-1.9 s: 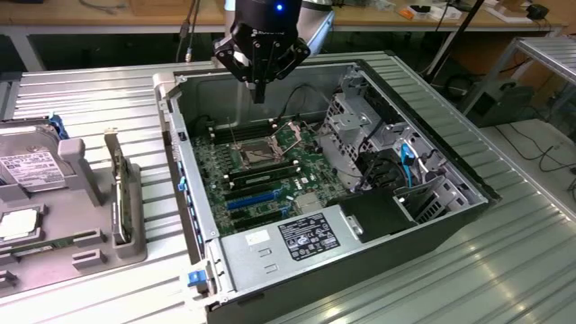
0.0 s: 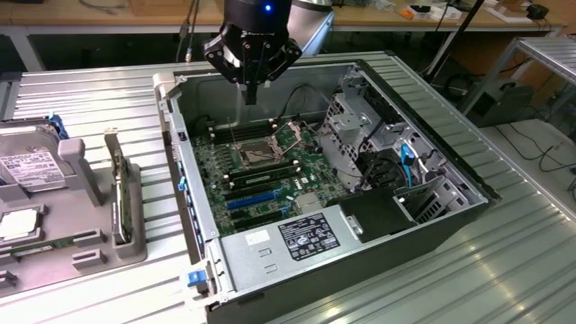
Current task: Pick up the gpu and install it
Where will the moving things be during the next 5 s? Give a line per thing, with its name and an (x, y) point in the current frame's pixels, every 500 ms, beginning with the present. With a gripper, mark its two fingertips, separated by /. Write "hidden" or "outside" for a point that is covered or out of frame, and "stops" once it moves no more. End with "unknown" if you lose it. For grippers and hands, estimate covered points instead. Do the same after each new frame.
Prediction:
gripper: (249, 99)/(249, 99) (246, 100)/(246, 100) (242, 100)/(242, 100) (237, 101)/(237, 101) (233, 102)/(233, 102) (230, 103)/(229, 103) (226, 103)/(226, 103) (222, 104)/(222, 104) (218, 105)/(218, 105) (213, 106)/(213, 106) (207, 107)/(207, 107)

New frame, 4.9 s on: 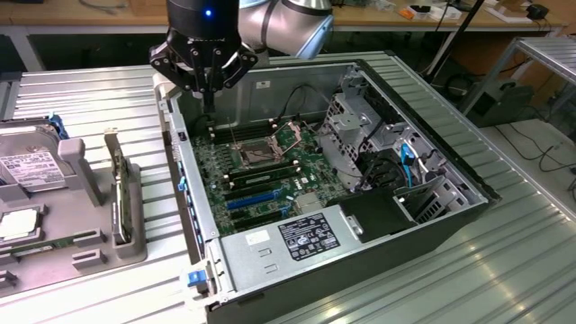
gripper: (209, 107)/(208, 107) (203, 108)/(203, 108) (199, 109)/(199, 109) (196, 110)/(196, 110) (192, 110)/(192, 110) (188, 111)/(188, 111) (185, 112)/(185, 112) (180, 113)/(180, 113) (177, 113)/(176, 113) (171, 114)/(171, 114) (166, 115)/(166, 115)

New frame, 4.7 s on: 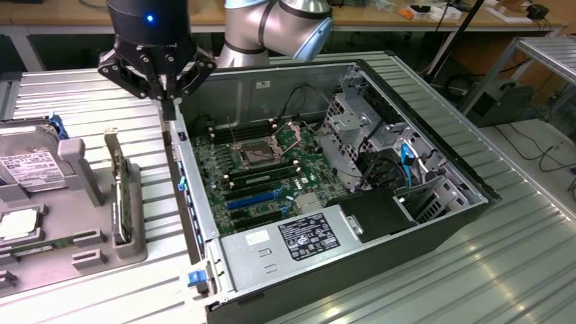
gripper: (169, 115)/(169, 115) (163, 116)/(163, 116) (159, 117)/(159, 117) (154, 118)/(154, 118) (150, 118)/(150, 118) (146, 119)/(145, 119) (141, 120)/(141, 120) (136, 121)/(136, 121) (131, 122)/(131, 122) (125, 123)/(125, 123) (121, 124)/(121, 124)

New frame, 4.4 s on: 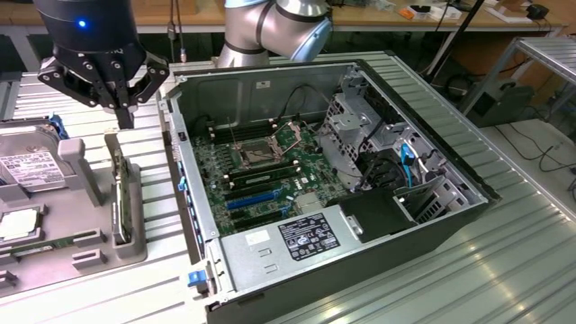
gripper: (126, 123)/(126, 123) (122, 124)/(122, 124) (116, 125)/(116, 125) (111, 126)/(111, 126) (105, 127)/(105, 127) (101, 127)/(101, 127) (97, 128)/(97, 128) (92, 129)/(91, 129) (87, 130)/(87, 130) stops

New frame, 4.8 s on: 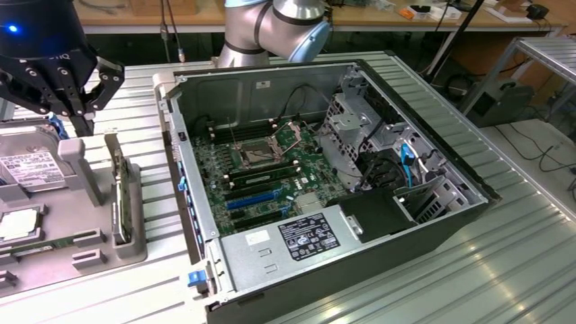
gripper: (86, 130)/(86, 130) (86, 130)/(86, 130) (86, 130)/(86, 130) (86, 131)/(86, 131) (87, 133)/(87, 133) (120, 123)/(44, 130) (120, 123)/(44, 130) (114, 127)/(55, 132) (107, 129)/(64, 134) stops

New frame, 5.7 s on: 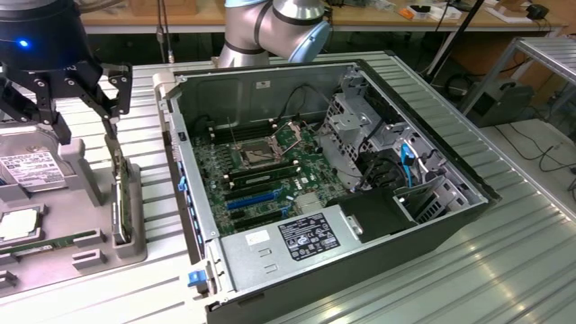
gripper: (111, 134)/(69, 139) (113, 136)/(71, 140) (114, 137)/(72, 142) (115, 139)/(74, 143) (116, 140)/(75, 145) (117, 142)/(77, 146) (119, 144)/(79, 148) (120, 146)/(81, 150) (122, 147)/(82, 152) (123, 150)/(84, 154) (124, 152)/(86, 157)

